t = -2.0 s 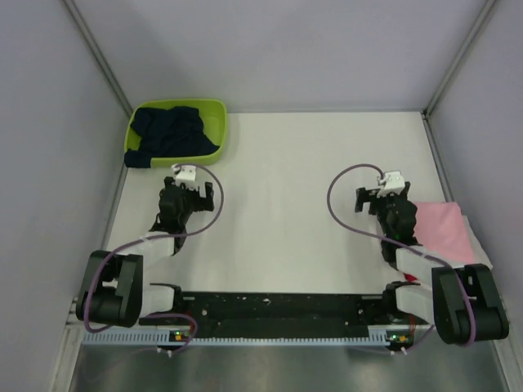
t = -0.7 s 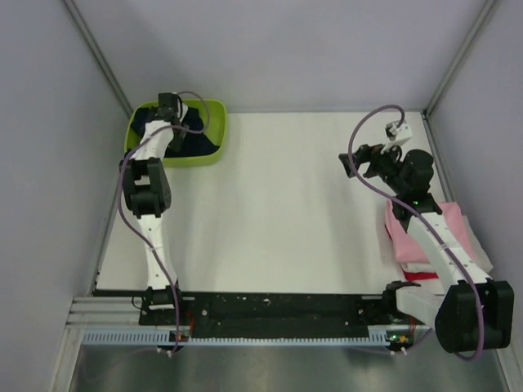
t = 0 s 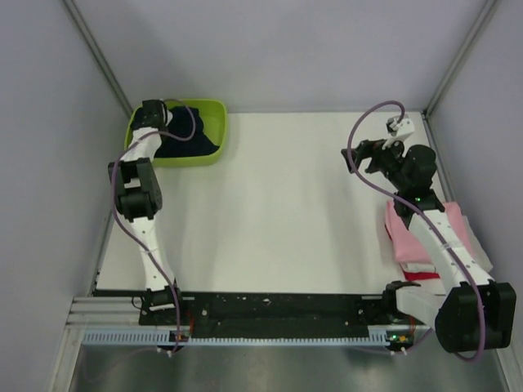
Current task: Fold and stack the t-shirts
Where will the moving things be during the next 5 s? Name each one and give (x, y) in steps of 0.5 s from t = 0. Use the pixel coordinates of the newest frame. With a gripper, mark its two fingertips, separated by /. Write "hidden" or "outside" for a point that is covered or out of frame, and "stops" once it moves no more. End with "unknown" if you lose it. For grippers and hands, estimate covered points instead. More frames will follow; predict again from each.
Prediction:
navy t-shirt: (170, 136) (170, 136) (170, 136) (170, 136) (169, 136) (212, 120) (268, 206) (280, 226) (280, 214) (283, 187) (283, 187)
robot's left gripper: (135, 146)/(135, 146) (132, 97)/(132, 98) (117, 153)/(144, 157) (134, 151)/(143, 152) (137, 146)/(137, 146) (193, 61)/(193, 61) (265, 117)/(265, 117) (224, 105)/(247, 120) (220, 159)/(232, 175) (257, 210)/(265, 231) (272, 229)/(272, 229)
robot's right gripper: (343, 149)/(369, 142) (348, 145)/(376, 137) (339, 152)/(366, 142) (341, 159)/(369, 149) (343, 153)/(371, 143) (337, 151)/(365, 142) (335, 156)/(362, 149) (303, 206)/(324, 193) (307, 226)/(307, 226) (296, 159)/(314, 155) (339, 211)/(360, 212)

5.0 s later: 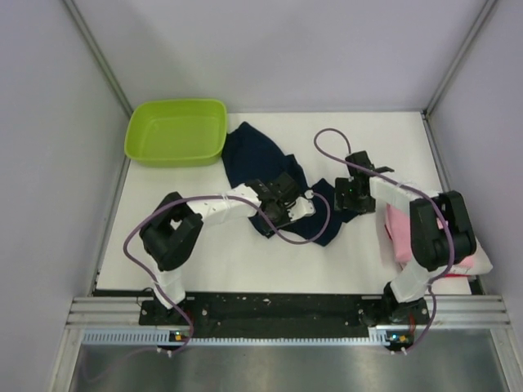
navy t-shirt: (283, 187) (286, 180) (290, 117) (317, 148) (327, 106) (359, 108) (306, 185) (296, 196) (296, 193) (294, 188) (294, 188)
robot's left gripper: (272, 229)/(272, 229) (241, 165)/(241, 165) (150, 84)/(150, 84) (177, 74)/(177, 74) (198, 19)/(198, 19) (208, 90)/(208, 90) (206, 233)/(206, 233) (201, 258)/(201, 258) (206, 225)/(206, 225) (203, 215)/(203, 215) (199, 208)/(203, 213)
robot's right gripper: (338, 212)/(359, 213) (358, 189)/(359, 189) (496, 51)/(497, 51) (488, 26)/(489, 26) outside (471, 90)/(472, 90) (379, 218)/(380, 219) (376, 223)/(377, 223) (370, 184)/(371, 184) (372, 165)/(372, 165) (358, 152)/(368, 147)

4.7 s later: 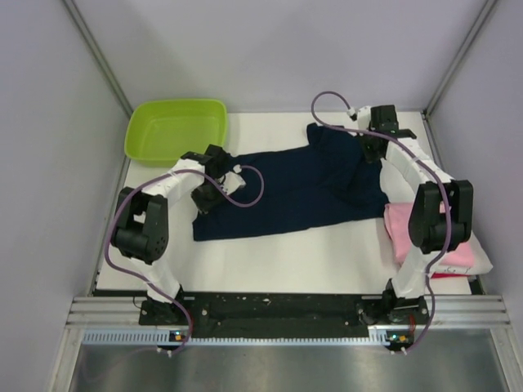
navy t-shirt: (294, 188) (294, 188) (294, 188) (293, 189) (280, 199) (271, 206) stops
robot's left gripper: (203, 214)/(203, 214) (189, 194)/(197, 204) (202, 229)/(206, 241) (203, 233)/(203, 233) (180, 266)/(181, 269) (237, 175)/(239, 179) (315, 189)/(317, 197) (309, 201)/(311, 205) (307, 197)/(307, 197) (284, 189)/(287, 189) (275, 182)/(284, 185)
robot's right gripper: (370, 156)/(370, 156) (360, 137)/(377, 132) (363, 181)/(379, 185) (357, 205)/(374, 212) (357, 205)/(369, 209) (360, 204)/(365, 205) (368, 219)/(368, 219) (370, 228)/(371, 228) (351, 194)/(351, 194) (348, 203)/(348, 203) (346, 174)/(355, 175)

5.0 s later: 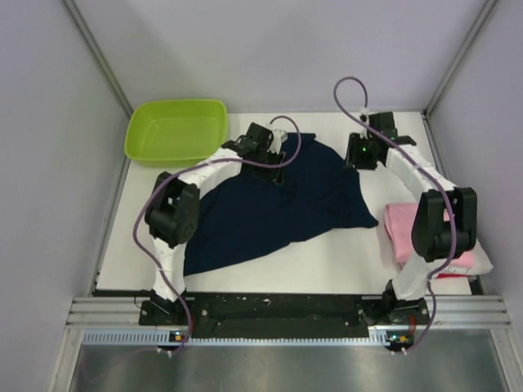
robot's left gripper: (273, 180)/(282, 183) (233, 216)/(238, 223) (215, 237)/(219, 244) (215, 236)/(219, 245) (215, 236)/(219, 245) (215, 236)/(219, 245) (215, 236)/(219, 245) (215, 235)/(222, 247) (170, 195)/(181, 200) (161, 196)/(177, 201) (180, 199)/(180, 199)
robot's right gripper: (343, 166)/(354, 168) (315, 170)/(325, 167) (322, 165)/(322, 165) (317, 155)/(326, 152) (316, 172)/(323, 169) (321, 169)/(321, 169) (318, 160)/(324, 157) (344, 177)/(353, 176) (364, 216)/(364, 217) (366, 217)/(377, 219) (363, 221)/(371, 223)

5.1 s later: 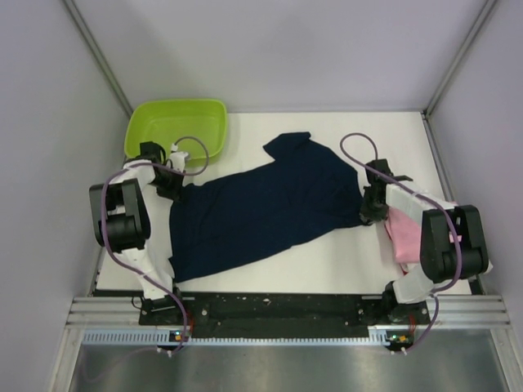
navy t-shirt: (269, 207) (265, 216) (265, 217) (266, 217) (266, 217) (266, 215) (265, 213) (267, 217) (271, 227) (267, 229) (267, 225)
robot's left gripper: (182, 201)/(182, 201) (164, 216)/(164, 216) (152, 201)/(163, 206) (161, 188)/(169, 198) (164, 200)/(170, 211) (162, 196)/(167, 209) (165, 201)/(165, 201) (164, 215)/(164, 215) (172, 255)/(172, 255) (164, 207)/(164, 207) (164, 230)/(164, 230)
robot's right gripper: (366, 221)/(367, 222) (369, 229)/(370, 229) (352, 183)/(369, 186) (300, 118)/(314, 119) (290, 136)/(290, 136) (290, 119)/(290, 119) (298, 125)/(298, 125) (336, 151)/(336, 151) (343, 204)/(344, 204) (343, 169)/(344, 169) (346, 205)/(346, 205)

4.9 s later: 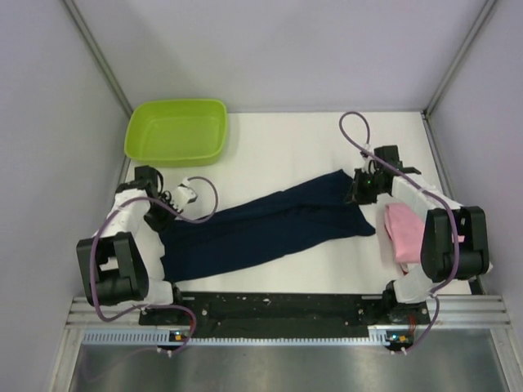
navy t-shirt: (267, 228) (262, 208) (263, 213) (264, 221) (265, 223) (265, 224) (265, 224) (262, 222) (252, 216) (247, 213) (257, 207)
robot's left gripper: (164, 230)/(164, 230) (157, 175)/(157, 175) (162, 213)/(162, 213) (164, 229)/(164, 229) (158, 231)/(166, 242) (165, 188)/(170, 194) (168, 201)/(177, 209) (172, 219)/(172, 219) (161, 228)/(166, 232) (126, 224)/(140, 233) (148, 212)/(158, 218)
robot's right gripper: (345, 202)/(346, 202) (332, 140)/(333, 140) (337, 192)/(337, 192) (341, 204)/(342, 205) (342, 209)/(352, 212) (345, 177)/(352, 178) (335, 180)/(347, 181) (337, 174)/(337, 174) (316, 144)/(323, 146) (343, 154)/(358, 157) (340, 193)/(340, 193)

